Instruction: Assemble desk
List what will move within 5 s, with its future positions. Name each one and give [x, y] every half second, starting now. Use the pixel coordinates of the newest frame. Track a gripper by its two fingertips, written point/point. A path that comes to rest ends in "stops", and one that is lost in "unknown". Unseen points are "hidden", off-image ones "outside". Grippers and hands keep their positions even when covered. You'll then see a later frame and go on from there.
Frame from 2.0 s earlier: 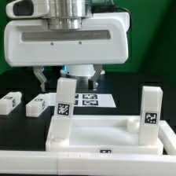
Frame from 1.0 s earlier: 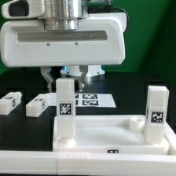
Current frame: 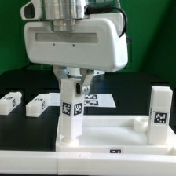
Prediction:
gripper: [69, 91]/[80, 93] [72, 91]/[82, 94] [64, 90]/[95, 95] [61, 94]/[97, 96] [57, 96]/[95, 95] [58, 98]/[92, 96] [68, 98]/[83, 97] [67, 98]/[83, 97] [64, 98]/[81, 98] [62, 97]/[76, 99] [64, 97]/[74, 100]

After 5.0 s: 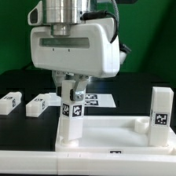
gripper: [64, 97]/[74, 100] [59, 97]/[88, 101] [57, 99]/[95, 100] [56, 101]/[92, 99] [66, 101]/[81, 100] [66, 101]/[81, 100] [64, 101]/[81, 102] [65, 101]/[78, 104] [59, 100]/[87, 105] [54, 102]/[91, 103] [52, 103]/[89, 101]

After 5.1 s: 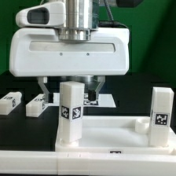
white desk leg: [71, 113] [70, 113] [70, 113] [70, 114] [70, 114] [70, 115] [69, 115] [69, 115] [69, 115] [70, 116] [73, 117]
gripper: [53, 102]/[89, 100] [60, 96]/[79, 95] [62, 96]/[77, 95] [61, 96]/[78, 97] [63, 96]/[78, 98] [64, 96]/[75, 99] [57, 95]/[84, 100] [54, 97]/[92, 98] [54, 98]/[91, 96] [61, 98]/[82, 96] [63, 97]/[79, 97]

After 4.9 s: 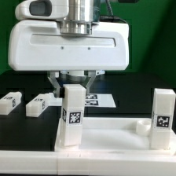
white desk leg: [73, 117] [70, 117] stops
gripper: [63, 97]/[79, 97] [62, 98]/[79, 98] [67, 98]/[80, 100] [67, 98]/[79, 100] [55, 97]/[90, 99] [50, 98]/[88, 98] [51, 99]/[85, 97] [60, 99]/[76, 98] [61, 99]/[77, 99] [64, 99]/[79, 100] [66, 99]/[78, 101]

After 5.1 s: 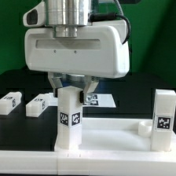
gripper: [66, 99]/[78, 101] [55, 99]/[91, 102] [52, 101]/[89, 100] [52, 102]/[86, 98] [61, 101]/[75, 99] [61, 101]/[77, 100] [64, 101]/[80, 102] [65, 100]/[78, 102] [60, 100]/[87, 103] [55, 100]/[93, 101] [52, 101]/[87, 98]

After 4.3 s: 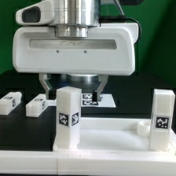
gripper: [55, 100]/[92, 101] [52, 101]/[90, 100] [53, 101]/[86, 98] [59, 100]/[78, 98] [61, 100]/[77, 99] [63, 99]/[80, 100] [62, 99]/[78, 101] [55, 98]/[87, 102] [83, 82]/[114, 86] [86, 83]/[116, 86] [94, 84]/[119, 87]

